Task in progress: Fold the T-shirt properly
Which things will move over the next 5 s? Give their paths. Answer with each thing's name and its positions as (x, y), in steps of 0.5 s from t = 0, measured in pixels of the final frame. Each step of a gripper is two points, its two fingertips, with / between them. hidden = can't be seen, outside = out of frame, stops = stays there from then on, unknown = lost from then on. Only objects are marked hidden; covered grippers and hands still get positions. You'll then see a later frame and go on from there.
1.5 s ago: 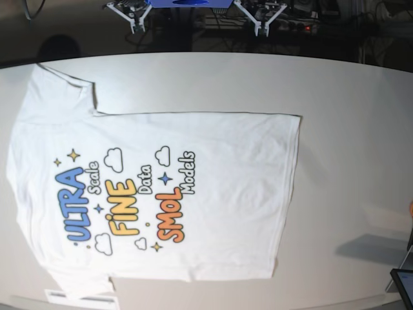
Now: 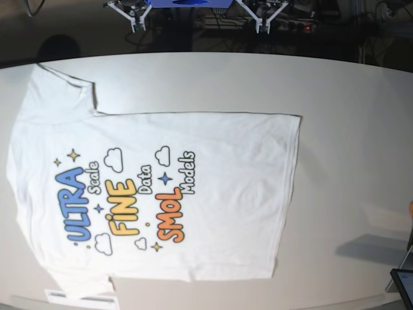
robot's left gripper: (255, 6)/(255, 6) outside (313, 24)/(313, 24) (332, 65)/(331, 65) (356, 92)/(356, 92) (357, 99)/(356, 99) (357, 99)/(357, 99) (357, 99)/(357, 99) (350, 100)/(337, 101) (324, 103)/(302, 109) (313, 119)/(293, 127)
robot's right gripper: (140, 7)/(140, 7) outside outside (48, 29)/(48, 29) (83, 83)/(76, 83) (30, 93)/(15, 87) (35, 86)/(20, 77) (54, 87)/(42, 80) (52, 82)/(51, 81) stops

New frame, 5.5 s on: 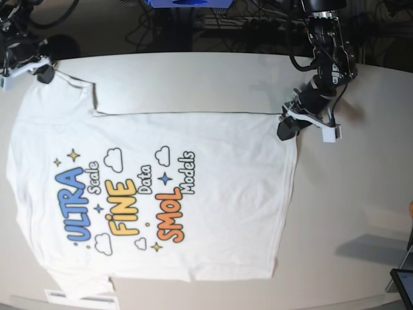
white printed T-shirt: (148, 189) (151, 185) (163, 183) (168, 187) (170, 195) (170, 198) (169, 198) stops
robot's left gripper: (284, 130)/(274, 134) (283, 122)/(283, 123) (303, 114)/(303, 114) (317, 131)/(317, 131) (319, 135)/(319, 135) (317, 150)/(316, 150) (310, 171)/(310, 172) (300, 184)/(300, 185) (296, 186)/(296, 186) (307, 185)/(305, 193) (332, 213)/(326, 219)
robot's right gripper: (52, 81)/(52, 81) (49, 81)/(48, 81) (33, 94)/(32, 94) (20, 126)/(19, 126) (31, 148)/(30, 148) (45, 167)/(44, 167) (52, 173)/(51, 173) (54, 187)/(53, 187) (60, 189)/(59, 189) (61, 197)/(45, 196) (75, 180)/(56, 184)

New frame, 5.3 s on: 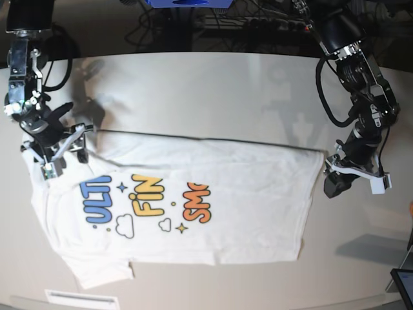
white printed T-shirt: (168, 200) (168, 200) (168, 200) (168, 200) (168, 200) (168, 200) (168, 200) (168, 200) (169, 198) (170, 194) (167, 176)
robot's left gripper: (332, 188)/(324, 193) (335, 167)/(326, 171) (335, 167)/(326, 171) (336, 167)/(327, 171) (336, 167)/(326, 171) (335, 164)/(325, 168) (333, 165)/(323, 168) (299, 177)/(287, 177) (292, 167)/(281, 166) (298, 151)/(286, 149) (294, 128)/(282, 126)
robot's right gripper: (87, 161)/(69, 165) (102, 151)/(84, 155) (102, 160)/(84, 164) (100, 161)/(98, 161) (112, 174)/(111, 174) (115, 186)/(114, 187) (100, 213)/(85, 219) (76, 174)/(60, 176) (71, 164)/(56, 165) (71, 156)/(57, 156) (68, 140)/(54, 141)

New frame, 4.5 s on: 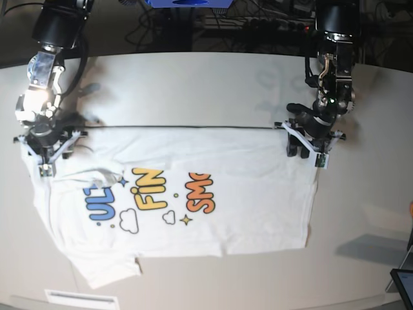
white printed T-shirt: (170, 193) (167, 175) (161, 159) (158, 146) (159, 140) stops
robot's left gripper: (298, 150)/(287, 148) (293, 127)/(281, 124) (293, 114)/(281, 110) (291, 98)/(279, 94) (290, 85)/(278, 81) (292, 93)/(280, 88) (319, 101)/(307, 98) (361, 152)/(348, 150) (360, 160)/(348, 158) (358, 157)/(346, 155) (358, 152)/(346, 150)
robot's right gripper: (71, 155)/(57, 155) (68, 139)/(53, 140) (61, 118)/(46, 118) (57, 99)/(43, 99) (58, 95)/(43, 95) (57, 92)/(41, 92) (50, 112)/(35, 113) (35, 174)/(19, 178) (37, 201)/(21, 203) (37, 212)/(23, 209) (49, 203)/(36, 200)

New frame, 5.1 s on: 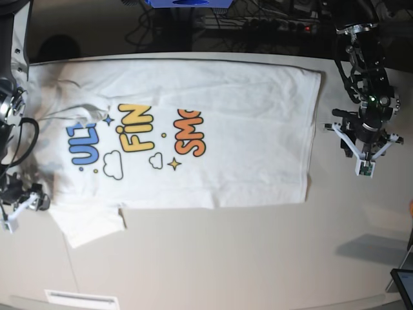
robot's left gripper: (359, 152)/(347, 150) (359, 149)/(347, 147) (359, 149)/(347, 147) (372, 166)/(348, 166) (333, 187)/(313, 187) (319, 194)/(300, 196) (302, 197)/(285, 202) (299, 200)/(281, 206) (317, 195)/(300, 201) (314, 196)/(296, 202) (290, 198)/(288, 199)
robot's right gripper: (50, 205)/(36, 202) (51, 203)/(37, 199) (55, 203)/(45, 200) (51, 199)/(50, 199) stops

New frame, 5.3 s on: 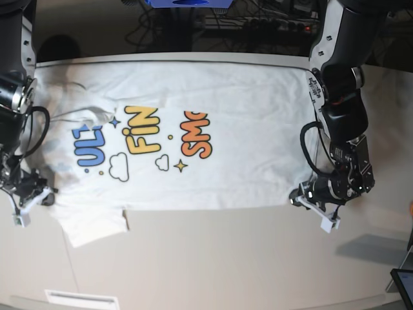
white printed T-shirt: (163, 139) (162, 141) (162, 141) (161, 138) (160, 133) (159, 128) (160, 121) (161, 117) stops
robot's left gripper: (289, 198)/(289, 198) (298, 207)/(297, 207) (301, 203)/(300, 203) (305, 195)/(304, 195) (306, 189)/(305, 189) (308, 174)/(306, 174) (304, 153)/(303, 153) (300, 141)/(298, 141) stops
robot's right gripper: (53, 198)/(52, 198) (46, 203)/(45, 203) (44, 202)/(43, 202) (38, 200)/(37, 200) (31, 185)/(29, 185) (25, 180)/(23, 180) (34, 164)/(32, 164) (34, 162)/(25, 162) (18, 188)/outside (51, 205)/(29, 207) (62, 198)/(42, 197)

